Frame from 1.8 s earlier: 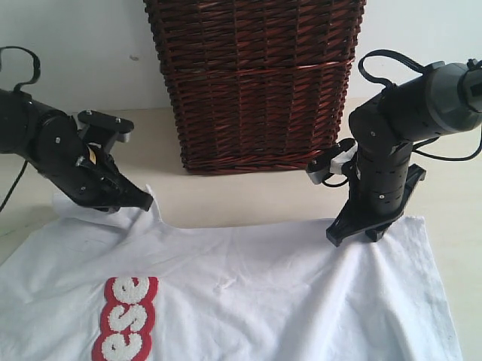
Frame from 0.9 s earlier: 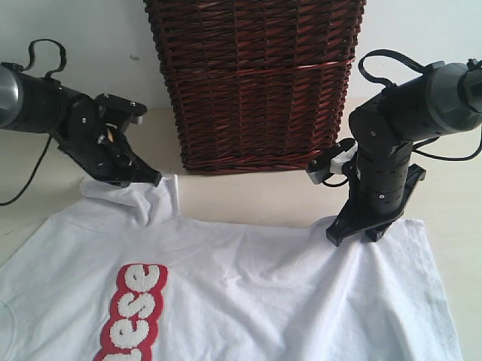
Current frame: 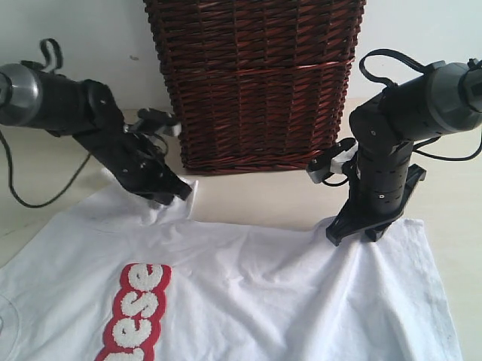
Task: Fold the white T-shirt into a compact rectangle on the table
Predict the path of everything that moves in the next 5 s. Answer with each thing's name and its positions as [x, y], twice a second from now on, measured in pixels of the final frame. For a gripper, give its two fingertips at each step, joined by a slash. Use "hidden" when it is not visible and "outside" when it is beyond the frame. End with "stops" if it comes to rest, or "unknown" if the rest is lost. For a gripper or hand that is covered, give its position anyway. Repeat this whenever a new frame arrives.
white T-shirt: [222, 284] [222, 284] [222, 284] [219, 284] [216, 283] [214, 282] [213, 282] [213, 279] [219, 273] stops
robot's left gripper: [168, 199]/[168, 199] [140, 179]/[140, 179] [150, 159]/[150, 159] [114, 196]/[115, 196] [98, 230]/[99, 230] [72, 235]/[72, 235] [109, 175]/[110, 175] [125, 191]/[126, 191] [103, 160]/[103, 161] [90, 139]/[90, 139] [115, 181]/[115, 181]
robot's right gripper: [371, 239]/[371, 239] [371, 239]/[371, 239] [371, 239]/[371, 239] [350, 207]/[351, 207] [377, 242]/[377, 242] [405, 259]/[406, 259] [382, 225]/[383, 225] [381, 240]/[382, 240] [387, 204]/[387, 204] [383, 191]/[383, 191] [376, 216]/[376, 215]

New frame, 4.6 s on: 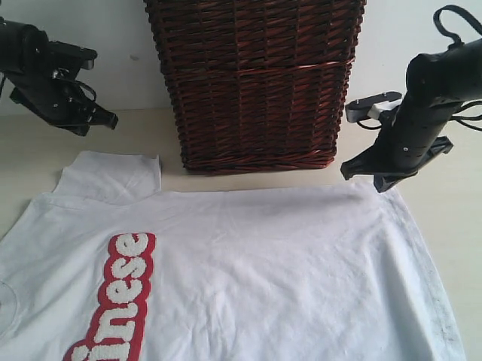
white T-shirt: [221, 272] [221, 272] [226, 265] [227, 263] [227, 262] [227, 262] [227, 262] [226, 262] [230, 259] [243, 252] [252, 247]
robot's left gripper: [84, 131]/[85, 131] [119, 191]/[119, 191] [119, 168]/[119, 168] [120, 158]/[121, 158] [99, 109]/[100, 109] [86, 176]/[87, 176] [41, 340]/outside [42, 351]/outside [31, 328]/[28, 334] [150, 176]/[141, 218] [134, 249]/[119, 290]
robot's right gripper: [378, 188]/[378, 188] [376, 220]/[376, 220] [369, 199]/[369, 199] [366, 188]/[366, 188] [367, 119]/[367, 119] [382, 124]/[382, 123] [376, 81]/[377, 81] [375, 83]/[375, 83] stops

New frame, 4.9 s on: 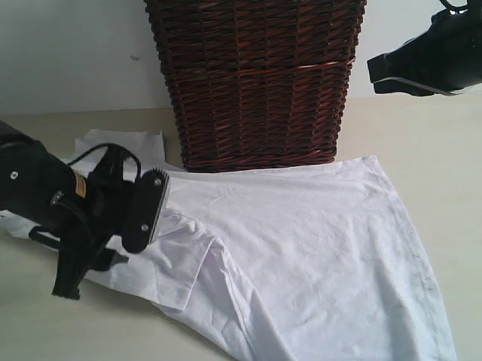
white T-shirt: [256, 245] [237, 253] [218, 260] [200, 268] [199, 268] [196, 269] stops
robot's left gripper: [139, 219]/[125, 262] [140, 278]/[137, 286] [97, 291]/[93, 299] [64, 310]/[56, 326] [58, 321]/[52, 333] outside outside outside outside [28, 242]/[29, 242] [68, 201]/[68, 201]
robot's right gripper: [375, 83]/[375, 83] [372, 85]/[372, 85] [372, 85]/[372, 85] [370, 87]/[370, 87] [370, 87]/[370, 87] [370, 86]/[370, 86] [369, 87]/[369, 87] [369, 85]/[370, 85] [359, 116]/[359, 116] [330, 190]/[330, 190] [318, 206]/[318, 206]

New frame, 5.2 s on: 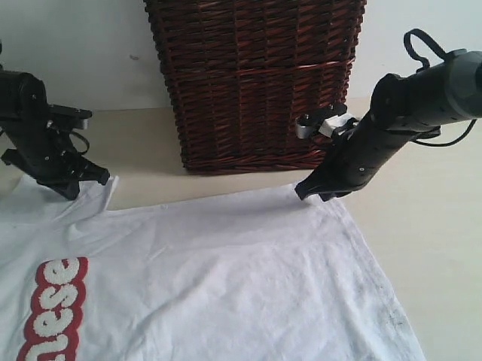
white T-shirt: [195, 272] [197, 269] [196, 267] [228, 264] [228, 264] [228, 264] [225, 264] [222, 263] [224, 263] [228, 262] [240, 262]
robot's left gripper: [76, 196]/[76, 196] [97, 167]/[98, 167] [94, 156]/[94, 156] [87, 118]/[87, 118] [64, 95]/[64, 95] [1, 225]/[2, 225] outside/[10, 344] outside [92, 237]/[137, 246] outside/[42, 322] [31, 323]/[39, 323]
robot's right gripper: [324, 197]/[324, 197] [329, 188]/[329, 188] [344, 197]/[345, 197] [375, 183]/[376, 183] [367, 103]/[368, 103] [376, 149]/[376, 149] [343, 183]/[343, 183] [341, 176]/[341, 175] [340, 175]/[340, 175] [339, 178]/[339, 177] [336, 178]/[336, 178]

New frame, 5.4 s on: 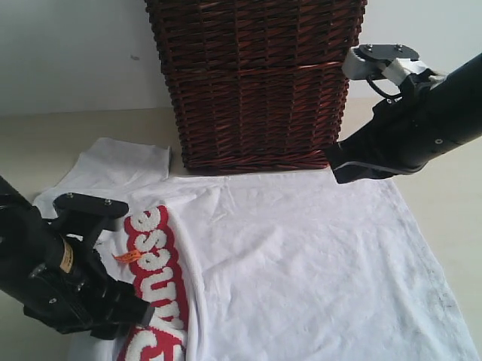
white T-shirt: [249, 262] [249, 262] [247, 262] [246, 262] [239, 265] [234, 266] [233, 266] stops
robot's left gripper: [88, 313]/[134, 327] [40, 312]/[88, 328] outside outside outside outside outside [54, 282]/[76, 288] outside outside [33, 270]/[34, 270]
robot's right gripper: [336, 177]/[336, 177] [332, 179]/[332, 179] [331, 178]/[331, 178] [327, 180]/[327, 180] [325, 181]/[326, 180] [325, 181]/[325, 181] [325, 180]/[325, 180] [325, 177]/[326, 177] [331, 178]/[331, 178] [349, 195]/[349, 195] [366, 223]/[367, 223]

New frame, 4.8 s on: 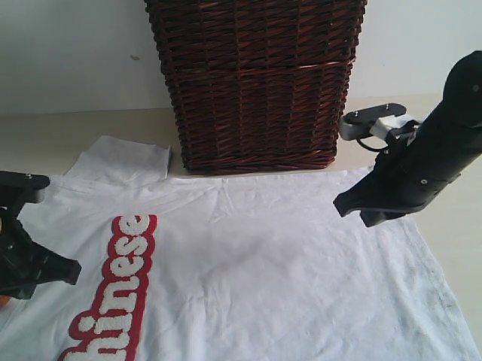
robot's left gripper: [27, 293]/[32, 293] [57, 218]/[57, 218] [115, 182]/[116, 182] [85, 164]/[85, 164] [66, 93]/[67, 93] outside outside outside outside outside outside
robot's right gripper: [364, 220]/[365, 220] [374, 206]/[374, 206] [365, 193]/[366, 193] [373, 188]/[373, 188] [362, 125]/[362, 125] [338, 119]/[339, 119] [339, 121]/[339, 121] [339, 118]/[340, 118] [340, 117]/[340, 117] [340, 116]/[340, 116] [338, 130]/[338, 130]

